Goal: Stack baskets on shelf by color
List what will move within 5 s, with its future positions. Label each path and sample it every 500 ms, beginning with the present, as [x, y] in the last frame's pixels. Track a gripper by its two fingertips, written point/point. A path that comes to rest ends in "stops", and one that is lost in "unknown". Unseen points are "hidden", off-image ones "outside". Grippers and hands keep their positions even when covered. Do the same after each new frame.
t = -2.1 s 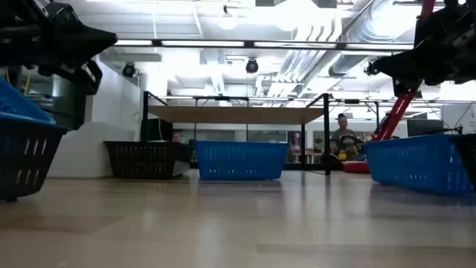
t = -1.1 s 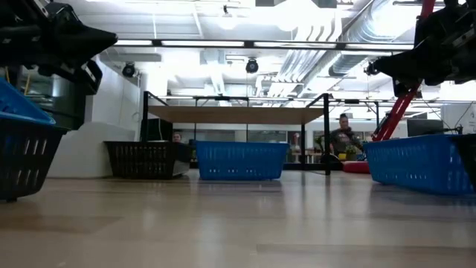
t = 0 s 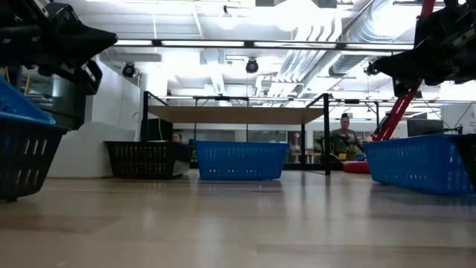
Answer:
robot's right gripper: [374, 67]/[374, 67] [374, 67]/[374, 67] [374, 67]/[374, 67] [374, 67]/[374, 67] [374, 67]/[374, 67] [374, 67]/[374, 67] [374, 67]/[374, 67] [374, 67]/[374, 67] outside [369, 61]/[369, 70] [399, 135]/[390, 138]

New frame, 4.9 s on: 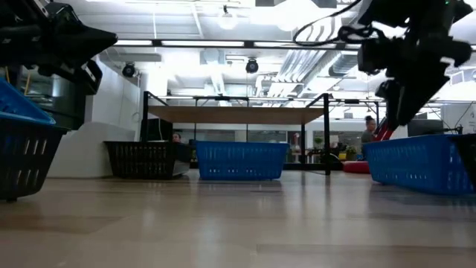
blue plastic basket: [420, 164] [415, 160] [411, 157] [362, 123] [313, 89] [293, 80] [292, 88] [291, 93] stops
robot's right gripper: [398, 127]/[389, 131] [406, 162]/[396, 160] [382, 132]/[382, 132] [288, 21]/[288, 21] [284, 54]/[284, 54] [290, 77]/[290, 77] [289, 80]/[289, 80] [289, 80]/[288, 80] [289, 71]/[289, 72] outside/[298, 7] outside/[335, 3]

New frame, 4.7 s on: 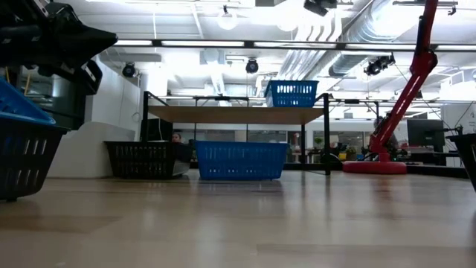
blue plastic basket: [9, 118] [9, 118] [9, 118] [9, 118] [9, 118] [9, 118] [9, 118] [9, 118] [60, 81] [123, 36] [184, 5]
robot's left gripper: [116, 38]/[116, 38] [119, 40]/[119, 40] [122, 23]/[122, 22] outside outside outside outside outside outside outside [187, 1]/[187, 1]
robot's right gripper: outside/[319, 0] outside outside outside outside outside outside outside outside outside outside

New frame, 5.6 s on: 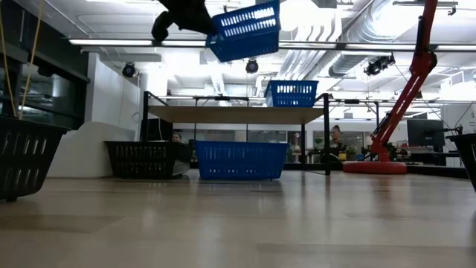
blue plastic basket: [245, 33] [247, 26] [250, 19] [284, 26] [297, 44] [298, 55] [301, 61] [303, 64] [301, 73] [299, 83] [298, 89]
robot's left gripper: [216, 32]/[216, 32] [215, 27]/[215, 27] [219, 16]/[219, 16] outside outside outside outside outside outside outside outside
robot's right gripper: outside [271, 3]/[281, 6] [275, 14]/[278, 15] [306, 8]/[306, 8] [297, 33]/[297, 33] [292, 44]/[292, 44] [295, 49]/[295, 49] [295, 51]/[295, 51] [295, 51]/[293, 48] [287, 50]/[288, 51] [278, 65]/[278, 65]

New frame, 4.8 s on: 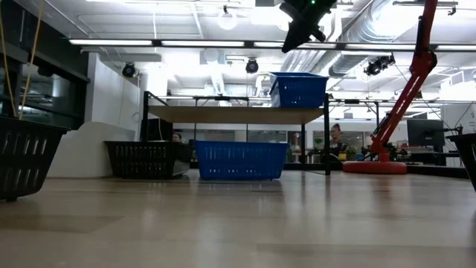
robot's right gripper: [284, 49]/[284, 49] [282, 61]/[282, 61] [283, 74]/[283, 74] [282, 39]/[282, 39] [291, 74]/[291, 74] [294, 81]/[294, 81] [293, 81]/[293, 81] [295, 73]/[295, 73] [304, 118]/[304, 118] [286, 111]/[286, 111] [273, 124]/[288, 133]

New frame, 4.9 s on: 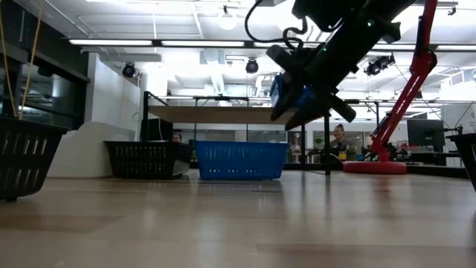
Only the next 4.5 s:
blue plastic basket: [241, 160] [242, 160] [253, 131] [281, 17] [293, 23] [297, 45] [298, 61] [299, 65] [298, 89] [298, 88]
robot's right gripper: [273, 121]/[285, 128] [274, 156]/[295, 165] [285, 149]/[286, 149] [305, 15]/[305, 16] outside [301, 35]/[301, 35] [302, 50]/[302, 50] [302, 51]/[302, 51] [302, 50]/[301, 51] [306, 43]/[305, 48]

